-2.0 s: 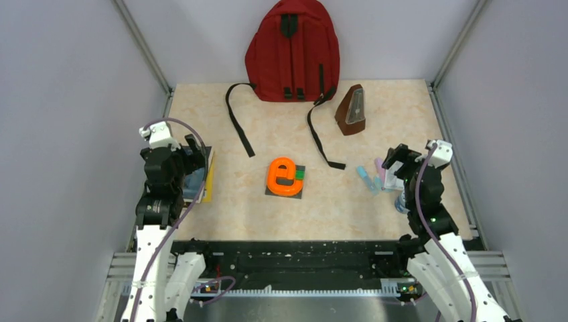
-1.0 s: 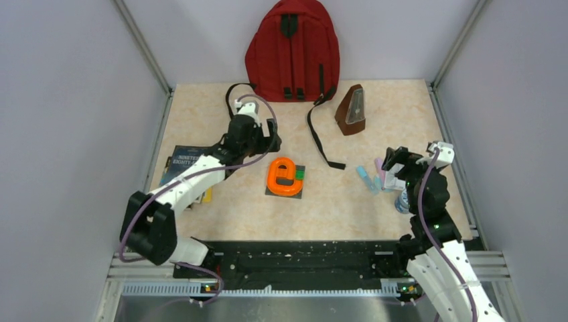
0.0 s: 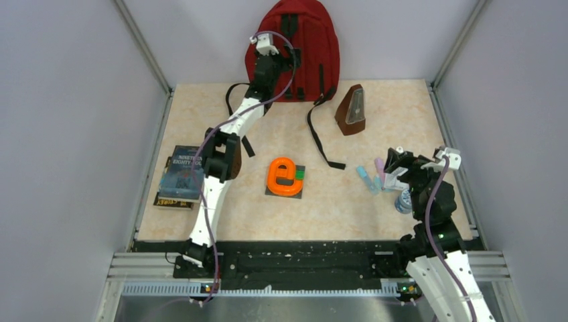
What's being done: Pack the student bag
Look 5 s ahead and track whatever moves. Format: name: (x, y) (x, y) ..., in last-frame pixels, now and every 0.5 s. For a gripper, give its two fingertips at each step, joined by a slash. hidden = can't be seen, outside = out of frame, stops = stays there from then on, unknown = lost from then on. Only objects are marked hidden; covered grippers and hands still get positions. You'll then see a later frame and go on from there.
red backpack: (292, 53) (293, 53) (290, 64) (288, 74) (277, 107) (278, 133) (281, 147) (282, 165) stops
robot's left gripper: (280, 53)/(298, 49) (296, 52)/(298, 52) (293, 65)/(293, 65) (268, 84)/(268, 84) (253, 121)/(253, 121) (263, 162)/(263, 162) (263, 180)/(273, 193) (214, 142)/(239, 153) (229, 173)/(252, 169) (226, 183)/(247, 174) (232, 189)/(249, 178)
robot's right gripper: (392, 148)/(419, 155) (392, 149)/(419, 156) (386, 150)/(414, 155) (352, 160)/(373, 151) (330, 166)/(347, 150) (327, 164)/(345, 148) (340, 161)/(362, 151) (356, 156)/(382, 152) (339, 159)/(362, 158) (321, 143)/(334, 144) (318, 149)/(327, 149)

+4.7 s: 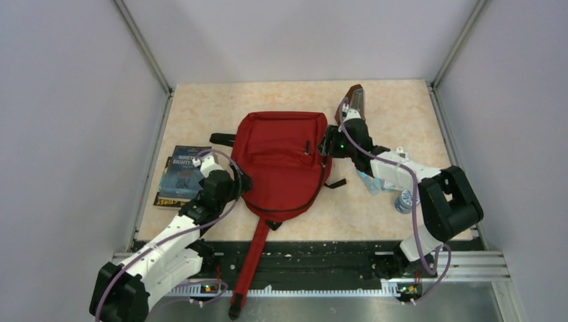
robot's left gripper: (230, 188)/(249, 177) (234, 189)/(248, 180) (237, 188)/(247, 182) (243, 191)/(249, 187) (248, 187)/(248, 187) (246, 187)/(246, 187) (240, 175)/(256, 171) (286, 193)/(301, 204) (294, 199)/(310, 214) (299, 202)/(304, 205) (306, 203)/(306, 203)
robot's right gripper: (318, 146)/(330, 147) (319, 156)/(328, 156) (319, 160)/(327, 161) (320, 162)/(321, 162) (327, 166)/(327, 166) (328, 176)/(328, 176) (328, 175)/(341, 174) (327, 176)/(334, 176) (327, 178)/(332, 178) stops

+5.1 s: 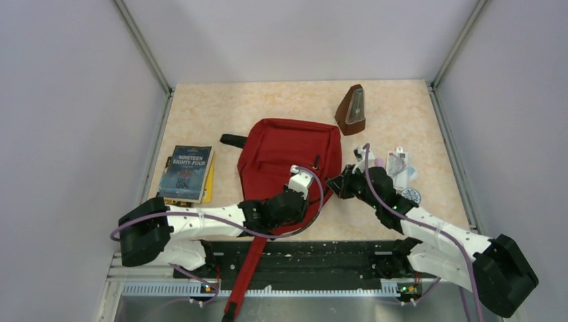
robot's left gripper: (307, 203)/(307, 203) (311, 197)/(311, 197) (315, 188)/(315, 188) (300, 187)/(313, 194) (298, 201)/(310, 209) (309, 206)/(310, 207) (317, 205)/(317, 205) (319, 199)/(319, 199) (320, 193)/(320, 193) (322, 190)/(322, 190) (301, 173)/(315, 180)
robot's right gripper: (327, 181)/(327, 181) (324, 186)/(324, 186) (323, 187)/(323, 187) (331, 186)/(331, 186) (332, 186)/(332, 186) (332, 187)/(332, 187) (327, 190)/(327, 190) (323, 199)/(323, 199) (315, 207)/(315, 207) (303, 212)/(303, 212) (298, 212)/(310, 202)

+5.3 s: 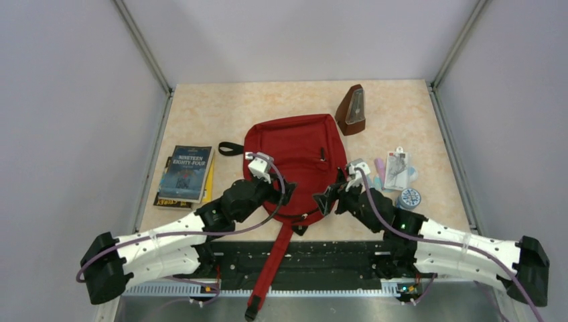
robot's left gripper: (279, 176)/(296, 183) (286, 210)/(300, 222) (290, 219)/(300, 228) (295, 221)/(300, 226) (299, 222)/(299, 222) (296, 218)/(296, 218) (276, 211)/(276, 211) (254, 185)/(254, 185) (256, 182)/(256, 182) stops
robot's right gripper: (314, 193)/(333, 185) (327, 186)/(346, 186) (328, 185)/(347, 185) (326, 185)/(341, 185) (323, 187)/(335, 188) (325, 187)/(326, 187) (336, 174)/(337, 174) (339, 167)/(339, 167) (332, 167)/(347, 164) (304, 186)/(318, 171) (301, 201)/(312, 184)

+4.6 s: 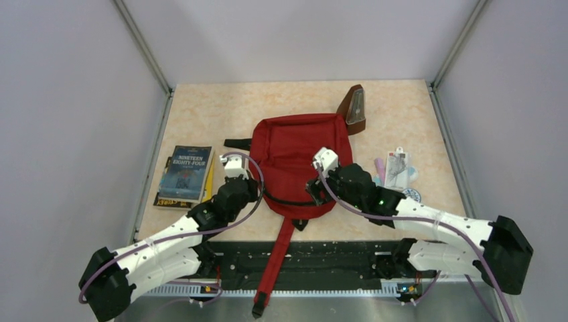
robot's left gripper: (257, 181)/(257, 181) (257, 181)/(257, 181) (257, 181)/(257, 181) (255, 182)/(255, 182) (254, 182)/(254, 182) (250, 175)/(250, 175) (246, 164)/(246, 164) (250, 155)/(250, 155) (231, 150)/(248, 147) (247, 169)/(262, 170) (254, 175)/(269, 175)
robot's right gripper: (305, 187)/(319, 171) (298, 205)/(308, 187) (278, 206)/(288, 187) (275, 201)/(285, 183) (280, 192)/(280, 192) (290, 190)/(290, 190) (293, 192)/(293, 192) (294, 194)/(294, 194) (296, 192)/(296, 192) (290, 142)/(290, 142) (292, 128)/(302, 120)

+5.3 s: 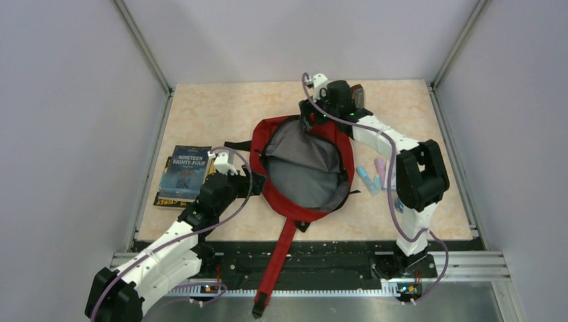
blue Nineteen Eighty-Four book: (186, 173) (186, 173) (186, 173) (186, 173) (186, 173) (186, 173) (186, 173) (185, 174) (183, 177) (200, 179) (248, 174)
robot's left gripper: (249, 178)/(265, 177) (251, 169)/(268, 169) (253, 158)/(271, 156) (261, 160)/(278, 158) (260, 155)/(277, 151) (226, 162)/(247, 154) (192, 176)/(214, 166) (188, 172)/(209, 168) (196, 166)/(196, 166) (211, 160)/(211, 160) (259, 164)/(259, 164)
robot's right gripper: (301, 119)/(316, 109) (311, 110)/(327, 100) (318, 140)/(331, 133) (288, 179)/(297, 172) (302, 167)/(318, 160) (319, 145)/(324, 143) (324, 137)/(324, 137) (321, 136)/(321, 136) (322, 137)/(322, 137) (312, 141)/(324, 136) (311, 148)/(326, 141)

